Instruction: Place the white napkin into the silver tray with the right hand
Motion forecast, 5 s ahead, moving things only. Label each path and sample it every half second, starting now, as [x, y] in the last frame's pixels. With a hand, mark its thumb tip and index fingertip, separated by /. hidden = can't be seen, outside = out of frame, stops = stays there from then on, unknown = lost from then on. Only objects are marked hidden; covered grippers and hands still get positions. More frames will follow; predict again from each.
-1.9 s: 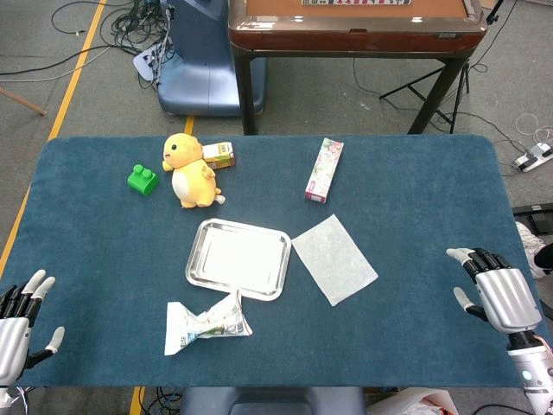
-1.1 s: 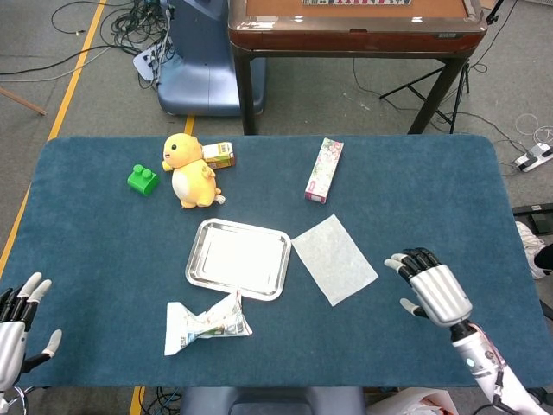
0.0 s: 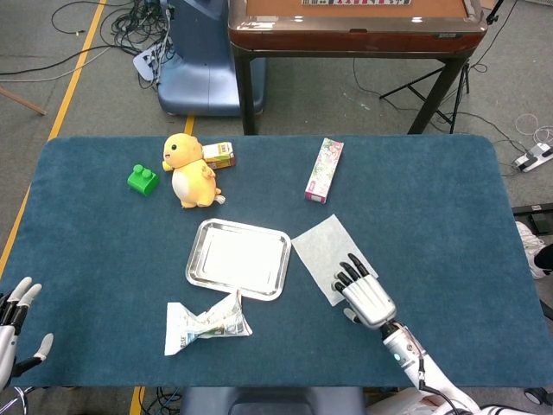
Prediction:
white napkin: [334, 259] [334, 259] [334, 259] [334, 258] [334, 254] [333, 250] [333, 244] [332, 237] [323, 224] [257, 253] [252, 255]
left robot hand: [50, 335]/[40, 285] [47, 336]/[36, 287] [45, 335]/[34, 286] [45, 335]/[34, 285] [44, 335]/[33, 286] [44, 334]/[33, 284] [44, 334]/[33, 284] [46, 332]/[36, 283] [44, 333]/[32, 284] [36, 338]/[23, 289] [37, 339]/[24, 290]
right robot hand: [345, 310]/[333, 286] [340, 310]/[328, 287] [338, 307]/[327, 284] [335, 305]/[324, 282] [334, 300]/[323, 277] [333, 293]/[324, 272] [333, 277]/[329, 268] [340, 261]/[338, 252] [321, 225]/[320, 214] [260, 241]/[255, 232] [266, 270]/[260, 262]

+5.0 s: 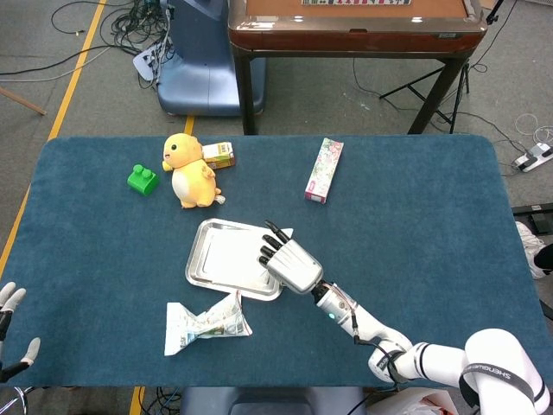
white napkin: [252, 254] [253, 259] [248, 259] [239, 258] stops
right robot hand: [266, 270]/[260, 261] [270, 280]/[264, 273] [263, 277]/[257, 270] [253, 274]/[247, 267] [254, 277]/[247, 270] [257, 274]/[250, 267] [260, 273]/[253, 263] [261, 280]/[249, 265] [264, 286]/[247, 267] [270, 285]/[253, 265] [302, 274]/[287, 246]

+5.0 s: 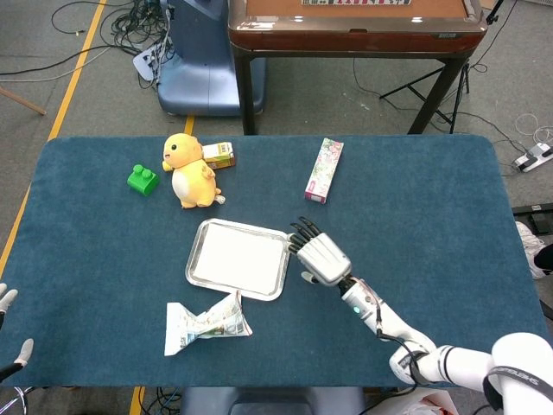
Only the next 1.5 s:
left robot hand: [30, 340]/[16, 290] [41, 331]/[29, 282] [52, 325]/[42, 275] [59, 321]/[49, 273]
right robot hand: [302, 274]/[287, 246] [377, 268]/[365, 235] [436, 278]/[433, 243] [460, 289]/[460, 252]

